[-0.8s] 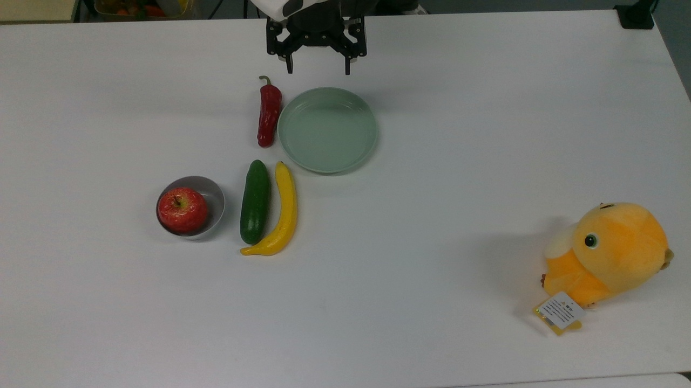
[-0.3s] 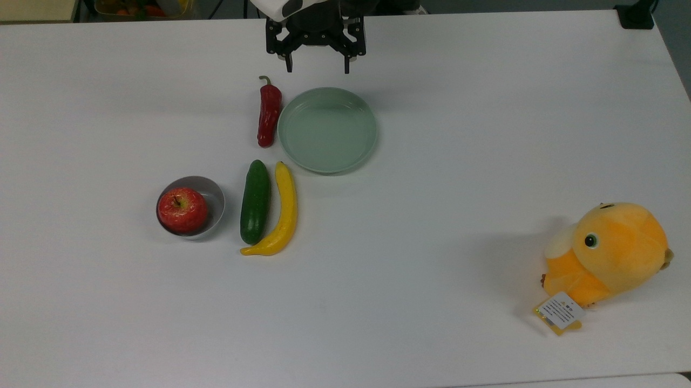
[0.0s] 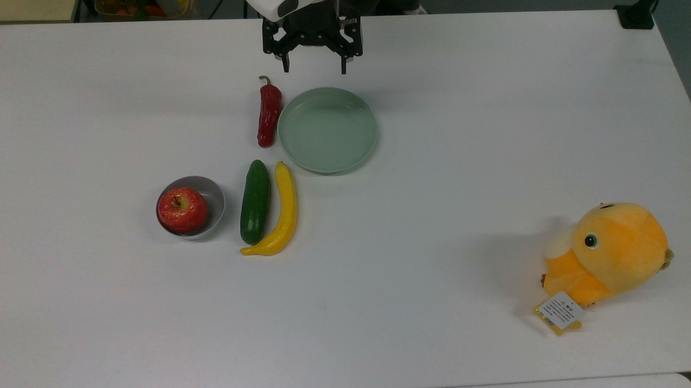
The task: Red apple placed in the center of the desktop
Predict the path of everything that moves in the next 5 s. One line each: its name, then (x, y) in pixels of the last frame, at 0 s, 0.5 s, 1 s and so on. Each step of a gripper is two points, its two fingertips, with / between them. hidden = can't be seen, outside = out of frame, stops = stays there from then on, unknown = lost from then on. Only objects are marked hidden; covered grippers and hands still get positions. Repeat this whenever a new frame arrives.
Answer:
red apple: (182, 210) (182, 210) (182, 210) (182, 210) (182, 210) (182, 210) (180, 209) (178, 211) (177, 212) (179, 198) (216, 182)
gripper: (288, 69)/(340, 70) (237, 83)/(289, 91) (182, 134)/(234, 146) (150, 167)/(203, 179) (149, 178)/(201, 187) (144, 189)/(195, 198) (148, 198)/(199, 206) (157, 203)/(196, 210) (158, 204)/(195, 210) (145, 196)/(184, 204) (190, 167)/(231, 173)

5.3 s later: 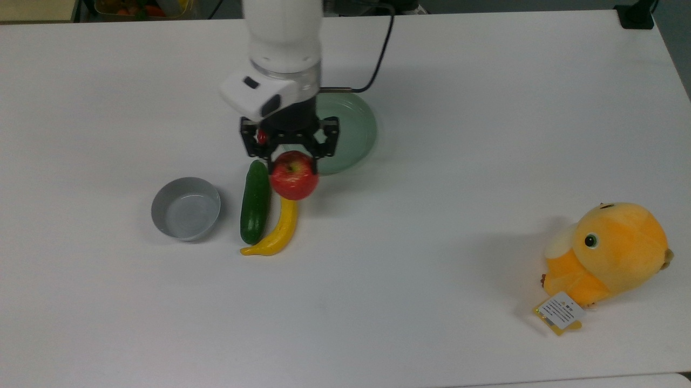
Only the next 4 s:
red apple: (294, 176) (327, 180) (335, 185) stops
gripper: (270, 170)/(309, 170) (307, 178)/(343, 175) (319, 184)/(354, 180) (322, 185)/(356, 181) (315, 184)/(362, 179) (307, 156)/(359, 154) (296, 86)/(352, 93) (260, 61)/(315, 68) (263, 62)/(318, 68)

